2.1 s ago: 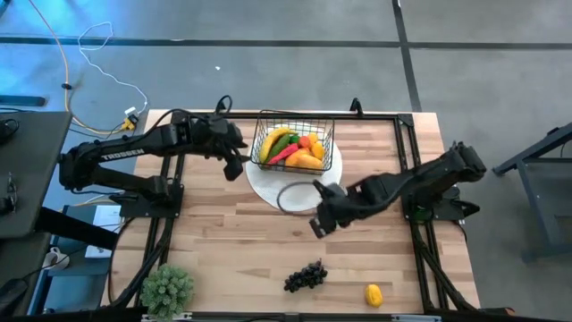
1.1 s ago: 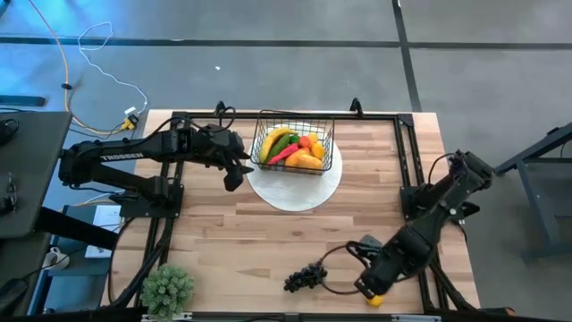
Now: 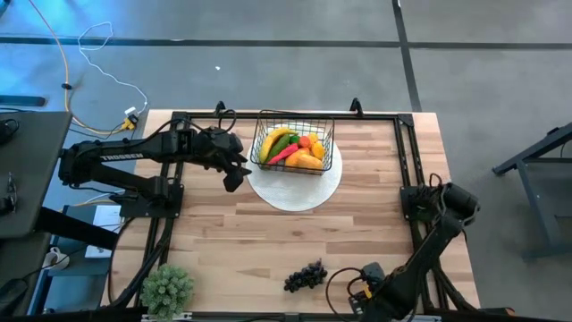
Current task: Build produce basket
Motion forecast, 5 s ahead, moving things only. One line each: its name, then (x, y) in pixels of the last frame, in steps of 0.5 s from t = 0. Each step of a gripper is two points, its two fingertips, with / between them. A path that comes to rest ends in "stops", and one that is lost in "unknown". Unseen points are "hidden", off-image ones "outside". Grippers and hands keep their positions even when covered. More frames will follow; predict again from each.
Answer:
yellow lemon: (374, 295) hidden hidden (344, 228) (338, 196) (331, 163) (327, 144) (322, 125) (318, 129) (317, 134) (317, 134)
robot's left gripper: (247, 162)/(251, 172) (247, 162)/(251, 172) (247, 158)/(251, 168) (243, 147)/(249, 157) (242, 146)/(249, 156) (244, 145)/(249, 156) (241, 137)/(248, 149) (243, 126)/(251, 138) stops
robot's right gripper: (368, 302)/(385, 295) (367, 298)/(382, 293) (370, 295)/(376, 293) (348, 259)/(354, 258) (331, 202)/(337, 201) (327, 160)/(333, 159) (328, 129)/(333, 127) (321, 123)/(325, 120) (315, 134)/(319, 131) stops

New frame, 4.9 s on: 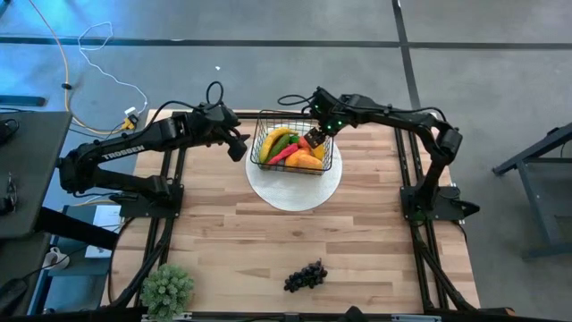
robot's left gripper: (241, 124)/(250, 135) (241, 124)/(250, 136) (249, 139)/(256, 152) (255, 162)/(259, 178) (261, 182)/(266, 199) (269, 213)/(273, 231) (259, 217)/(263, 236) (241, 208)/(245, 226) (240, 209)/(243, 227) stops
robot's right gripper: (313, 138)/(322, 132) (308, 127)/(317, 121) (313, 121)/(325, 116) (312, 136)/(324, 130) (308, 145)/(321, 140) (307, 150)/(320, 145) (304, 178)/(316, 171) (311, 225)/(320, 213) (313, 263)/(314, 247) (307, 277)/(305, 261) (309, 284)/(307, 269)

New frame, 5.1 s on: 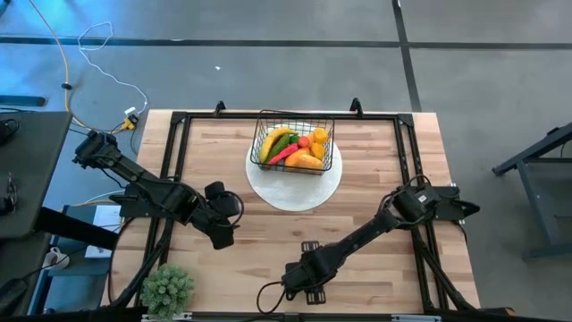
bunch of dark grapes: hidden hidden (298, 261) (287, 216) (282, 166) (283, 142) stops
robot's left gripper: (236, 207)/(239, 226) (236, 206)/(239, 224) (230, 184)/(236, 201) (225, 162)/(233, 177) (225, 154)/(232, 170) (227, 144)/(236, 159) (226, 133)/(237, 146) (224, 132)/(237, 143) (225, 137)/(235, 149) (216, 144)/(224, 156) (211, 151)/(215, 163)
robot's right gripper: (310, 283)/(308, 269) (312, 276)/(312, 275) (304, 259)/(304, 258) (289, 217)/(289, 217) (282, 169)/(282, 169) (282, 135)/(282, 135) (282, 134)/(282, 134) (285, 133)/(285, 129) (284, 128)/(286, 119) (266, 131)/(270, 123) (253, 132)/(258, 124)

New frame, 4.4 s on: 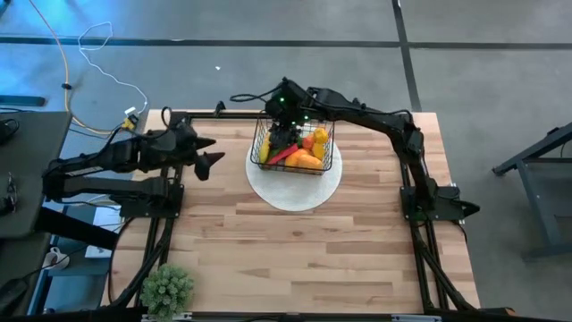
robot's left gripper: (217, 141)/(226, 153) (211, 151)/(215, 163) (222, 163)/(222, 176) (228, 169)/(228, 183) stops
robot's right gripper: (271, 130)/(274, 122) (254, 132)/(259, 124) (258, 133)/(263, 126) (283, 119)/(288, 110) (312, 130)/(319, 122) (343, 148)/(348, 140) (358, 168)/(359, 160) (358, 177)/(359, 169) stops

